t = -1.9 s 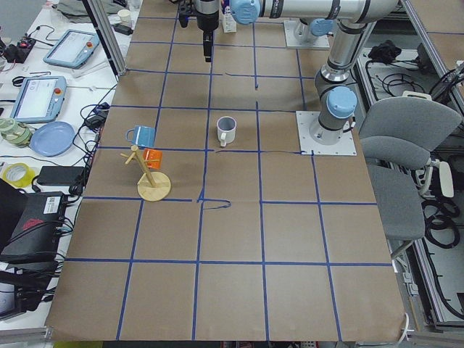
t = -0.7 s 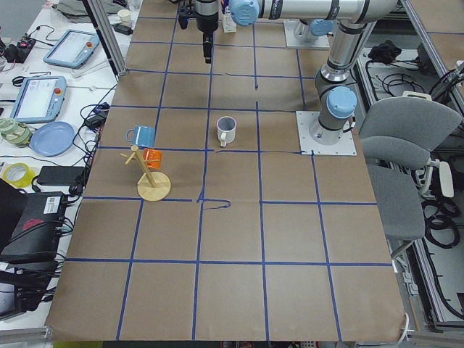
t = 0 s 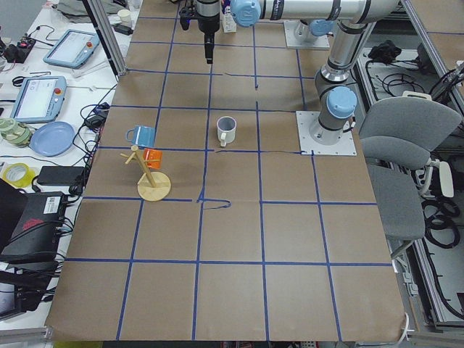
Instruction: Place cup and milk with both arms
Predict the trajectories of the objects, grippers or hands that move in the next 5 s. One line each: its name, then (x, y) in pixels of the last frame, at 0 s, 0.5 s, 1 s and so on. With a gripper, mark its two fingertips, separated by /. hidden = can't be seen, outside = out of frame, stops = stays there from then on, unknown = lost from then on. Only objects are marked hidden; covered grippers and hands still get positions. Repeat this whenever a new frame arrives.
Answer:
black two-finger gripper: (210, 64)/(210, 55) (209, 65)/(209, 56) (210, 72)/(209, 63) (212, 88)/(211, 79) (218, 104)/(217, 94) (225, 120)/(224, 109) (232, 135)/(232, 124) (234, 142)/(234, 130) (233, 142)/(232, 131) (230, 140)/(229, 130) (227, 136)/(226, 128)

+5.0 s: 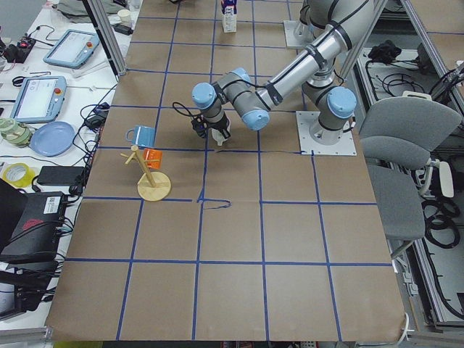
white mug: (221, 130) (212, 110) (202, 91) (193, 71) (210, 66) (218, 65) (221, 67) stops
black two-finger gripper: (228, 138)/(227, 129) (218, 116)/(217, 108) (208, 95)/(208, 88) (198, 74)/(198, 67) (214, 69)/(214, 63) (222, 68)/(222, 61) (225, 69)/(225, 62) (222, 70)/(222, 62) (216, 70)/(216, 62) (210, 71)/(210, 63) (204, 76)/(204, 68)

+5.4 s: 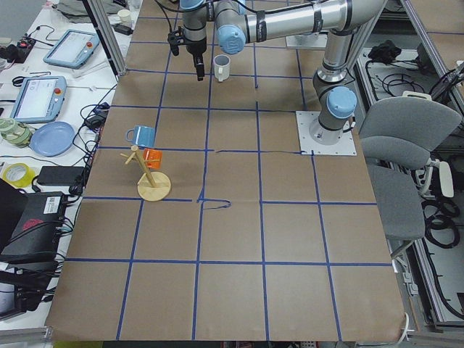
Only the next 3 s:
blue and white milk carton: hidden hidden (221, 30) (222, 36) (223, 41) stops
black two-finger gripper: (200, 80)/(200, 72) (204, 80)/(204, 71) (208, 79)/(208, 71) (210, 78)/(210, 70) (211, 77)/(211, 68) (213, 74)/(213, 65) (214, 70)/(214, 61)

